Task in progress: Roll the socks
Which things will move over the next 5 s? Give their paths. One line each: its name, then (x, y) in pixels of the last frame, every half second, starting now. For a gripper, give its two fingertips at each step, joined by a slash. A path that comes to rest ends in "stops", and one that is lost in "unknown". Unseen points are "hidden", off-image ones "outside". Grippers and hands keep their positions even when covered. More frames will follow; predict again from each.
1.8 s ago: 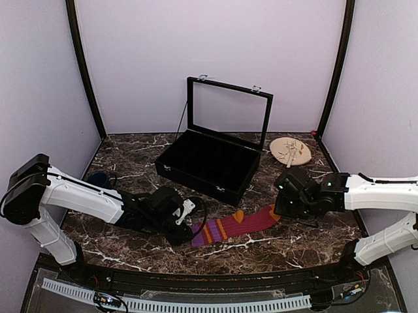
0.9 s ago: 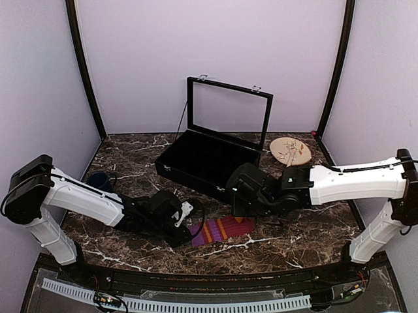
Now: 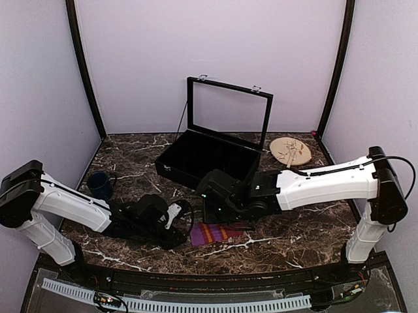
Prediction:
robot's left gripper: (180, 236)/(186, 240) (172, 233)/(177, 236) (171, 232)/(177, 234) (170, 232)/(175, 234) (169, 230)/(175, 233) (175, 214)/(181, 217) (198, 222)/(203, 226) (198, 228)/(203, 232) (194, 234)/(199, 238) (195, 234)/(200, 239) (197, 235)/(203, 240)
robot's right gripper: (209, 212)/(209, 212) (200, 217)/(200, 217) (194, 223)/(194, 223) (190, 228)/(190, 228) (182, 231)/(195, 229) (199, 226)/(213, 223) (224, 219)/(234, 219) (227, 211)/(227, 211) (223, 217)/(223, 217) (231, 219)/(231, 219) (239, 216)/(239, 216)

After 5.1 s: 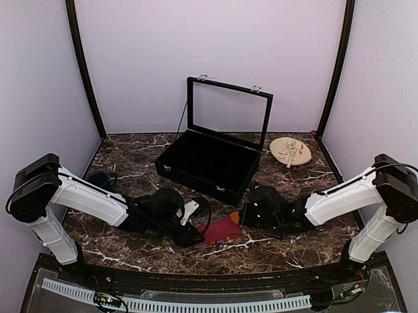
red striped sock: (217, 231) (217, 231) (217, 231) (217, 231) (213, 233) (204, 234) (200, 233) (200, 233) (200, 231) (202, 230) (203, 230)
robot's left gripper: (196, 234)/(203, 240) (197, 216)/(205, 223) (198, 249)/(200, 252) (204, 254)/(205, 255) (202, 247)/(204, 249) (187, 242)/(189, 243) (179, 239)/(181, 241) (176, 238)/(178, 239) (175, 234)/(178, 235) (180, 226)/(182, 227) (187, 221)/(189, 222)
robot's right gripper: (239, 213)/(240, 213) (241, 219)/(243, 219) (241, 223)/(243, 223) (240, 226)/(241, 226) (236, 234)/(237, 234) (223, 240)/(224, 240) (217, 241)/(219, 240) (219, 223)/(226, 221) (218, 221)/(222, 220) (221, 230)/(224, 229) (216, 238)/(219, 237)

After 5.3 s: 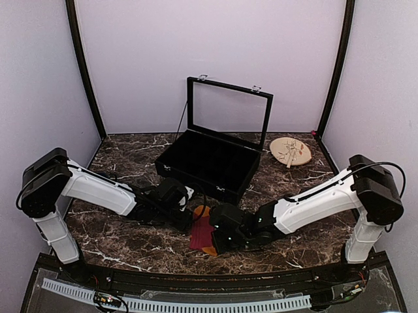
robot's left gripper: (190, 220)/(192, 221) (182, 219)/(188, 223) (167, 216)/(176, 221) (163, 219)/(173, 224) (163, 218)/(173, 223) (163, 218)/(173, 223) (163, 219)/(173, 224) (164, 217)/(175, 223) (166, 223)/(175, 231) (175, 228)/(182, 239) (184, 240)/(189, 255)
robot's right gripper: (213, 242)/(216, 242) (215, 235)/(225, 232) (209, 247)/(220, 237) (209, 259)/(218, 244) (208, 263)/(213, 247) (208, 260)/(213, 245) (209, 256)/(211, 249) (210, 253)/(210, 252) (209, 258)/(209, 258) (212, 258)/(212, 257) (209, 253)/(209, 253)

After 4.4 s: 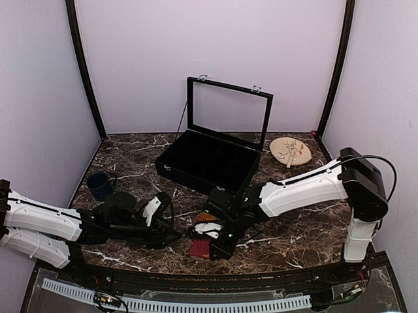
robot's left gripper: (174, 226)/(181, 236) (182, 240)/(187, 255) (195, 247)/(198, 263) (195, 243)/(199, 256) (197, 247)/(199, 254) (200, 253)/(200, 256) (201, 252)/(201, 253) (201, 258)/(202, 259) (203, 258)/(203, 259) (203, 253)/(203, 254) (201, 249)/(201, 249)
robot's right gripper: (212, 258)/(212, 258) (208, 253)/(209, 253) (210, 253)/(210, 253) (210, 252)/(210, 252) (210, 251)/(210, 251) (210, 251)/(210, 251) (215, 254)/(216, 253) (219, 246)/(223, 243) (228, 238)/(232, 234) (232, 234)/(238, 228) (230, 243)/(235, 234)

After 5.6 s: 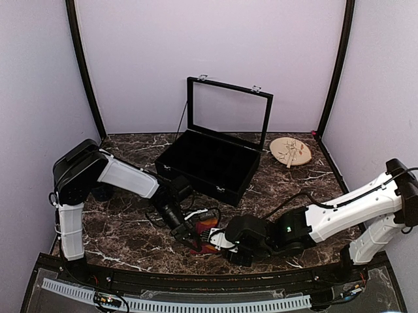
robot's left gripper: (199, 249)/(199, 249) (199, 249)/(199, 249) (199, 249)/(199, 249) (199, 249)/(199, 249) (199, 249)/(199, 249) (199, 249)/(199, 249) (197, 245)/(198, 245) (196, 236)/(197, 237) (191, 227)/(193, 228) (188, 224)/(191, 226) (188, 220)/(191, 224)
robot's right gripper: (221, 253)/(225, 240) (213, 262)/(215, 247) (211, 262)/(211, 248) (212, 258)/(212, 245) (210, 257)/(210, 247) (209, 251)/(209, 245) (208, 249)/(208, 247) (208, 249)/(208, 248) (208, 250)/(208, 250) (212, 251)/(212, 251) (216, 249)/(216, 249)

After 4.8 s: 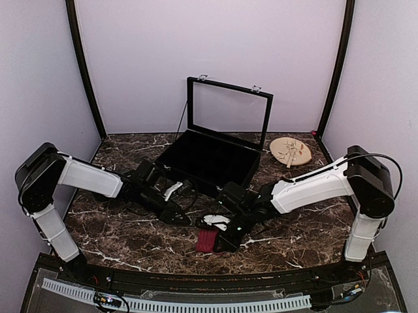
red striped sock: (208, 237) (212, 237) (213, 239) (213, 239) (214, 239) (214, 239) (214, 239) (216, 238) (217, 237) (219, 236) (220, 240)
robot's left gripper: (187, 220)/(190, 223) (189, 224)/(192, 231) (195, 230)/(198, 240) (200, 238)/(201, 251) (205, 239)/(206, 253) (207, 240)/(207, 254) (208, 241)/(208, 254) (211, 247)/(211, 252) (211, 245)/(210, 248) (209, 245)/(209, 248) (212, 246)/(212, 249)
robot's right gripper: (215, 251)/(215, 250) (217, 249)/(218, 249) (218, 250)/(218, 250) (219, 250)/(219, 250) (219, 250)/(219, 250) (219, 250)/(219, 250) (219, 250)/(219, 250) (220, 250)/(220, 250) (220, 250)/(222, 249) (226, 247)/(229, 245) (236, 240)/(241, 238)

